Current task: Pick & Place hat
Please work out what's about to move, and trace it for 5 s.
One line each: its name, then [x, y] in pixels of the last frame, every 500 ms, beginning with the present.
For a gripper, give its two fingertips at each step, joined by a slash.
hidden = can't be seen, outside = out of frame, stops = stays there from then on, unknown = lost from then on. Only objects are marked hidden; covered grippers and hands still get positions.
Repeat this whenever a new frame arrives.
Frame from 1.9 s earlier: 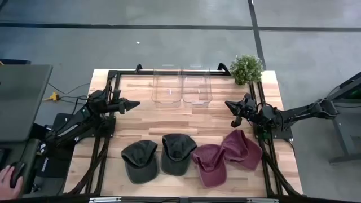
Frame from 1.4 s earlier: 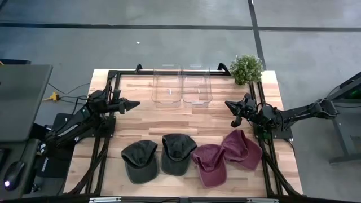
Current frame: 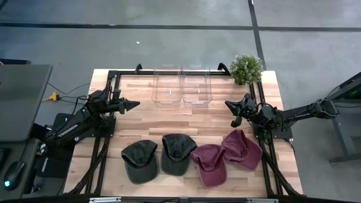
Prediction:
robot's left gripper: [140, 103]/[140, 103] [140, 103]/[140, 103] [140, 103]/[140, 103] [140, 101]/[140, 101] [139, 101]/[139, 102] [133, 102]/[134, 101] [135, 109]/[137, 109] [138, 119]/[143, 123] [130, 128]/[136, 132] [132, 133]/[137, 138] [134, 137]/[138, 141]

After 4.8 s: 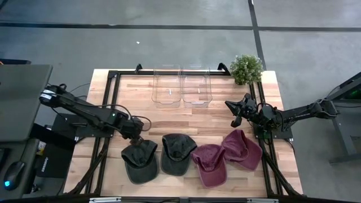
dark gray baseball cap: [140, 161] [140, 161] [140, 161] [140, 161] [141, 162] [142, 163] [142, 164] [142, 164] [143, 165] [142, 160] [141, 149]
robot's left gripper: [133, 138]/[138, 142] [134, 139]/[138, 143] [133, 142]/[137, 145] [133, 143]/[137, 146] [133, 144]/[137, 147] [135, 146]/[139, 149] [135, 146]/[139, 149] [136, 148]/[136, 148] [136, 148]/[136, 148] [135, 144]/[135, 144] [134, 136]/[134, 136]

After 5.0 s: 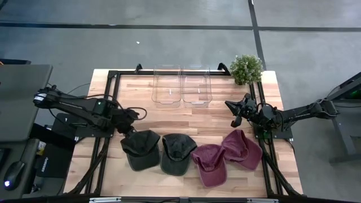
dark gray baseball cap: [141, 149] [138, 139] [136, 132] [136, 132] [140, 128] [150, 109] [156, 98] [163, 90] [165, 83] [161, 75] [163, 77]
robot's left gripper: [134, 136]/[134, 136] [132, 133]/[132, 133] [132, 127]/[132, 127] [132, 126]/[132, 126] [138, 122]/[138, 122] [143, 101]/[143, 101] [151, 90]/[151, 90] [158, 80]/[158, 80] [160, 73]/[160, 73] [158, 63]/[158, 63] [162, 68]/[162, 68]

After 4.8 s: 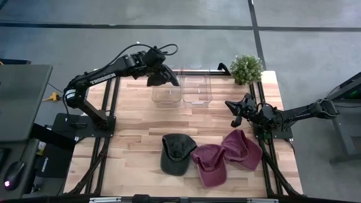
dark gray baseball cap: [163, 77] [164, 78] [165, 82] [164, 87] [163, 92] [162, 96] stops
robot's left gripper: [161, 66]/[161, 66] [163, 69]/[163, 69] [163, 77]/[163, 77] [162, 86]/[162, 86] [159, 97]/[159, 97] [157, 99]/[157, 99] [156, 95]/[159, 98] [159, 91]/[164, 96] [161, 103]/[165, 109] [165, 115]/[170, 122] [173, 132]/[178, 139]

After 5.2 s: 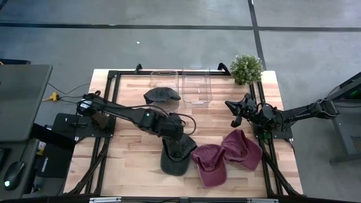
dark gray baseball cap: [178, 154] [178, 154] [178, 154] [178, 154] [178, 154] [178, 154] [178, 154] [177, 153] [174, 152] [171, 150] [173, 146]
robot's left gripper: [173, 128]/[177, 135] [168, 129]/[173, 134] [166, 131]/[172, 136] [161, 132]/[167, 134] [163, 140]/[170, 142] [165, 142]/[172, 143] [166, 142]/[168, 143] [167, 141]/[168, 141] [163, 141]/[163, 141] [162, 138]/[162, 138] [164, 136]/[164, 136]

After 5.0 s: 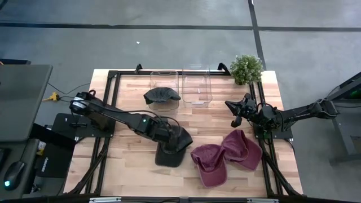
dark gray baseball cap: [173, 146] [173, 138] [174, 138] [175, 139] [176, 137] [175, 129] [171, 108] [161, 86] [158, 75] [159, 80] [160, 81]
robot's left gripper: [164, 136]/[164, 136] [165, 132]/[165, 132] [166, 133]/[166, 133] [166, 133]/[166, 133] [167, 130]/[167, 130] [165, 121]/[165, 121] [158, 98]/[158, 98] [149, 77]/[149, 77] [146, 66]/[146, 66] [148, 73]/[148, 73] [149, 74]/[149, 74]

